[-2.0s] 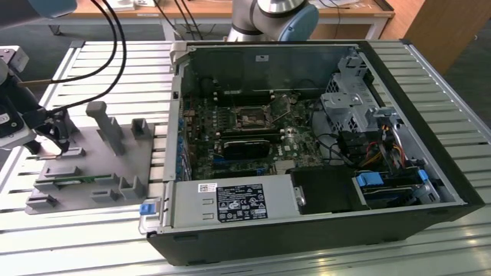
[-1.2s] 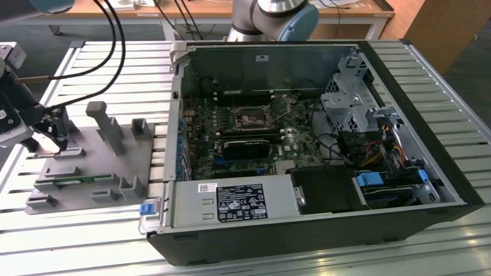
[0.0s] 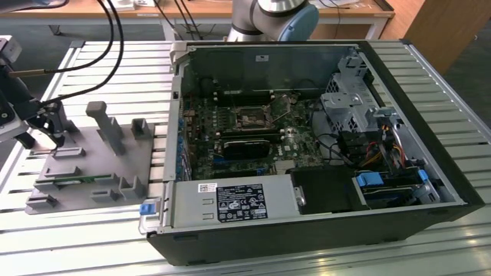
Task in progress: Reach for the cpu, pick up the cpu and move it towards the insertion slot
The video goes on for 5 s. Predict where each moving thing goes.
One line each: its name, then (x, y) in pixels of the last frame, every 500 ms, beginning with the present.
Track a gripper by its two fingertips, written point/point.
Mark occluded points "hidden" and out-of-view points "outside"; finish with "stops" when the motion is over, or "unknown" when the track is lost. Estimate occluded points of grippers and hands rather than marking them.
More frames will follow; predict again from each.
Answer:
square silver CPU chip: (43, 144) (42, 143) (40, 141) (38, 140) (37, 137) (35, 136) (34, 135) (33, 134) (31, 132) (29, 130) (27, 128)
gripper: (62, 141)/(36, 143) (61, 139)/(35, 141) (59, 137)/(33, 139) (58, 136)/(31, 138) (57, 134)/(30, 136) (55, 132)/(28, 135) (54, 131)/(27, 134) (53, 130)/(26, 133) (52, 129)/(24, 131) (49, 126)/(21, 128) (47, 124)/(19, 126)

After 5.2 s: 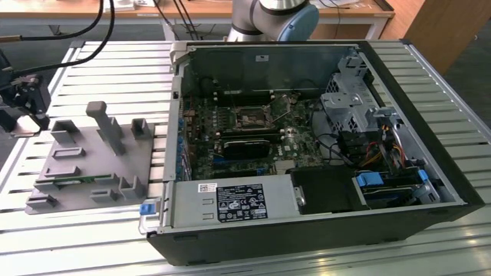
square silver CPU chip: (26, 127) (24, 125) (22, 123) (20, 121) (17, 119) (15, 117) (12, 114) (10, 111) (7, 108) (5, 105) (3, 102)
gripper: (47, 123)/(18, 125) (45, 122)/(16, 124) (43, 119)/(14, 121) (41, 117)/(12, 119) (39, 115)/(10, 117) (37, 113)/(7, 115) (35, 110)/(4, 112) (32, 107)/(1, 109) (30, 105)/outside (27, 102)/outside (24, 99)/outside

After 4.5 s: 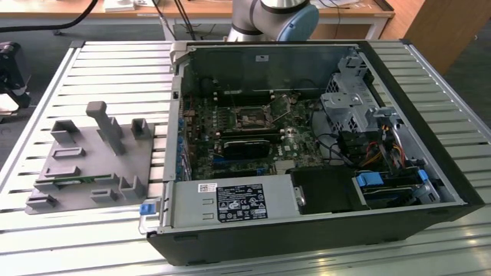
square silver CPU chip: (5, 105) (3, 102) (2, 100) (1, 97) (1, 95) (1, 93) (0, 91) hidden hidden hidden hidden
gripper: (27, 102)/outside (24, 99)/outside (22, 97)/outside (20, 94)/outside (18, 92)/outside (15, 89)/outside (12, 87)/outside (10, 84)/outside (8, 82)/outside (6, 80)/outside (1, 75)/outside

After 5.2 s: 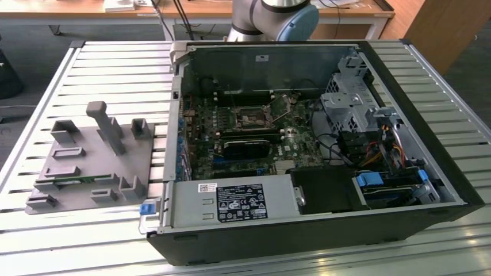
gripper: outside outside outside outside outside outside (5, 58)/outside (9, 58)/outside (13, 58)/outside (18, 58)/outside (23, 58)/outside

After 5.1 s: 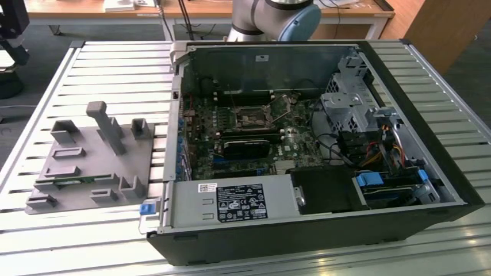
square silver CPU chip: (2, 61) (7, 61) (13, 61) (20, 61) (27, 61) (38, 61) (50, 60) (67, 60) (84, 60) (102, 60) (118, 59)
gripper: (25, 58)/outside (32, 58)/outside (39, 58)/(1, 59) (46, 57)/(8, 59) (53, 57)/(16, 59) (64, 57)/(27, 59) (76, 57)/(40, 58) (92, 57)/(57, 58) (110, 57)/(75, 58) (127, 57)/(93, 59) (140, 55)/(107, 57)

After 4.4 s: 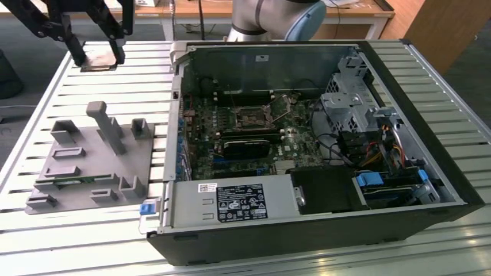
square silver CPU chip: (99, 60) (115, 59) (131, 59) (147, 58) (162, 58) (177, 57) (190, 57) (204, 56) (217, 55) (227, 54) (236, 53)
gripper: (124, 57)/(90, 59) (138, 56)/(105, 57) (152, 55)/(120, 56) (168, 55)/(137, 57) (183, 55)/(152, 57) (196, 55)/(167, 56) (209, 55)/(180, 56) (221, 54)/(192, 55) (231, 53)/(204, 55) (242, 53)/(214, 54) (251, 51)/(225, 53)

